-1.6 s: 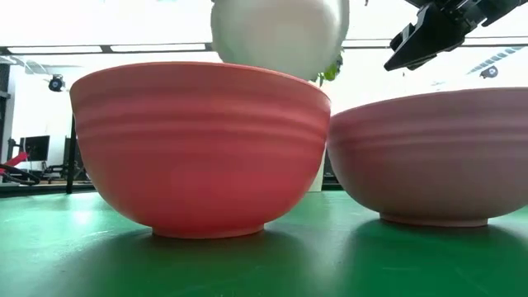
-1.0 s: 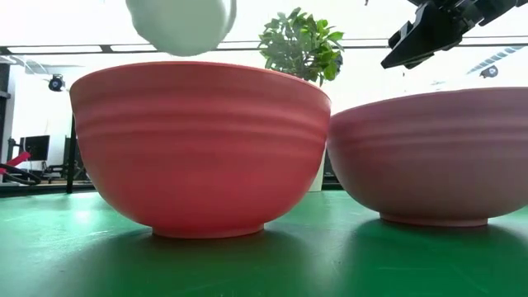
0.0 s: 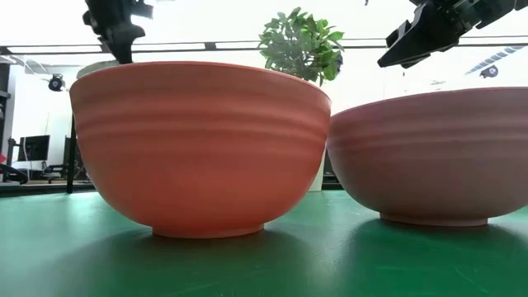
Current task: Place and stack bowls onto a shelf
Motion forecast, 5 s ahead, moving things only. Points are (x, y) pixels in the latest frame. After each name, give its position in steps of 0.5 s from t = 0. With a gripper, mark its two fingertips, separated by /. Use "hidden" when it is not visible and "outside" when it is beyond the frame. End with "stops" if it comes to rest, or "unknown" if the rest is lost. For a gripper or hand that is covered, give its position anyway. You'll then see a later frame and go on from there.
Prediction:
red bowl: (200, 147) (200, 147) (200, 147) (200, 147) (200, 147) (200, 147) (200, 147) (200, 147) (200, 147) (192, 147) (186, 148)
pink bowl: (437, 155) (437, 155) (437, 155) (437, 155) (437, 155) (437, 155) (437, 155) (437, 155) (437, 155) (431, 153) (363, 83)
robot's left gripper: (130, 70)/(130, 70) (140, 81)/(141, 82) (144, 69)/(150, 72) (181, 46)/(186, 41) (195, 25)/(190, 16) (194, 29)/(187, 24) (177, 46)/(170, 41) (158, 61)/(150, 55) stops
robot's right gripper: (383, 60)/(381, 61) (383, 60)/(381, 61) (383, 60)/(381, 61) (383, 60)/(381, 61) (358, 36)/(357, 38) (336, 44)/(336, 46) (346, 71)/(346, 73) (344, 81)/(342, 87) (373, 135)/(364, 140) (377, 156)/(374, 158) (364, 92)/(363, 92)

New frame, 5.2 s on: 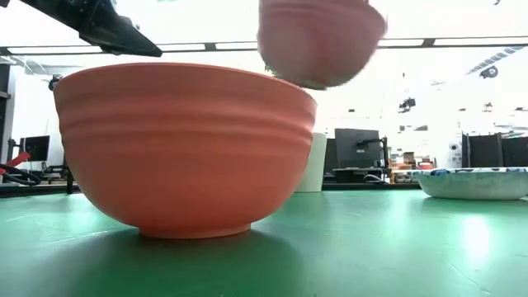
pink bowl: (320, 37) (287, 41) (255, 45) (222, 49) (223, 73) (223, 81) (223, 81) (223, 81) (223, 81) hidden hidden
robot's right gripper: (316, 54)/(316, 54) outside (247, 31)/(247, 31) (247, 50)/(247, 50) (246, 47)/(250, 49) (240, 35)/(244, 36) (220, 25)/(221, 25) (241, 48)/(241, 48) (241, 61)/(241, 61) (241, 68)/(241, 68) (261, 59)/(261, 59)

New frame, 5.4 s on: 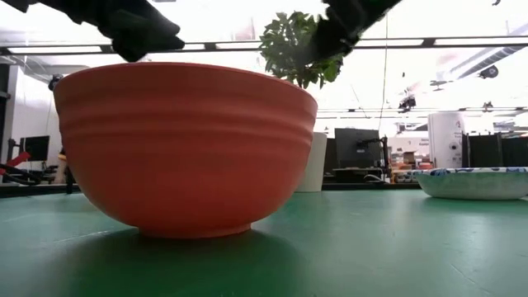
white paper bowl with patterned rim: (476, 182) (476, 182) (476, 182) (480, 183) (470, 175) (368, 113) (306, 77) (307, 79) (306, 81) (276, 70) (213, 32)
robot's left gripper: (181, 43)/(176, 30) (206, 52)/(202, 39) (210, 61)/(207, 50) (210, 62)/(207, 51) (211, 62)/(207, 52) (236, 13)/(232, 2) (247, 10)/outside (263, 44)/(261, 37) (270, 43)/(270, 42) (253, 21)/(253, 21) outside
robot's right gripper: (299, 64)/(299, 64) (355, 78)/(355, 78) (394, 133)/(404, 135) (416, 179)/(428, 175) (423, 179)/(423, 179) (333, 54)/(332, 54) (321, 34)/(321, 34) (321, 35)/(321, 35) (318, 37)/(315, 42) outside/(320, 10) outside

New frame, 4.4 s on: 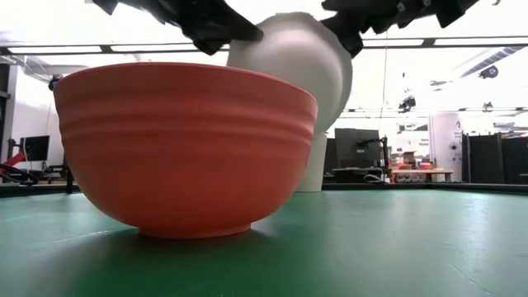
white paper bowl with patterned rim: (289, 78) (226, 39) (178, 28) (152, 57) (130, 83) hidden hidden hidden hidden hidden hidden
robot's left gripper: (259, 34)/(259, 34) outside outside (141, 51)/(141, 51) (145, 62)/(148, 65) (149, 55)/(157, 60) (145, 52)/(145, 52) (133, 60)/(133, 60) (148, 53)/(148, 53) (135, 72)/(135, 72) (138, 66)/(138, 66)
robot's right gripper: (326, 4)/(314, 22) outside outside/(351, 10) outside/(347, 17) outside/(346, 13) outside/(346, 12) outside/(345, 16) (349, 8)/(336, 26) (344, 16)/(332, 35) stops

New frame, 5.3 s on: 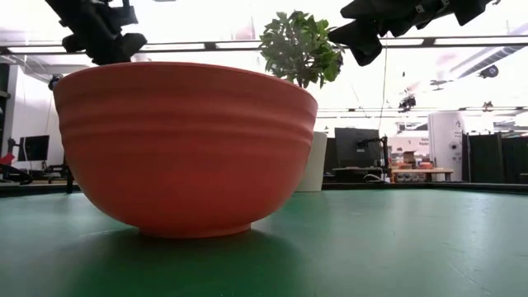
red bowl: (186, 148) (186, 148) (186, 148) (186, 148) (186, 148) (173, 131) (176, 73) (217, 12) (214, 32) (216, 58) (218, 78)
robot's left gripper: (135, 81)/(135, 81) (156, 56)/(156, 56) (178, 33)/(178, 33) (204, 67)/(203, 54) (192, 137)/(189, 127) (183, 145)/(183, 144) (201, 63)/(201, 63) (195, 26)/(195, 26) (189, 37)/(189, 37) (197, 51)/(197, 51) (201, 64)/(203, 63)
robot's right gripper: (344, 14)/(331, 33) (336, 15)/(328, 35) (344, 39)/(338, 58) (359, 38)/(348, 52) (364, 42)/(352, 56) stops

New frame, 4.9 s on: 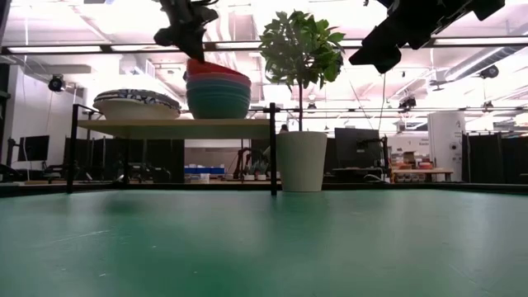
robot's left gripper: (200, 62)/(201, 62) (203, 49)/(207, 47) (196, 61)/(196, 61) (210, 64)/(210, 64) (250, 65)/(250, 65) (246, 61)/(246, 61) (247, 77)/(247, 77) (249, 56)/(249, 56) (237, 20)/(237, 20) (211, 18)/(211, 18) (218, 12)/(218, 12)
robot's right gripper: (364, 44)/(352, 57) (364, 44)/(352, 57) (364, 44)/(352, 57) (361, 46)/(350, 57) (361, 46)/(350, 57) (361, 46)/(350, 57) (361, 46)/(350, 58) (360, 47)/(349, 58) (361, 75)/(354, 89) (479, 106)/(462, 131) outside

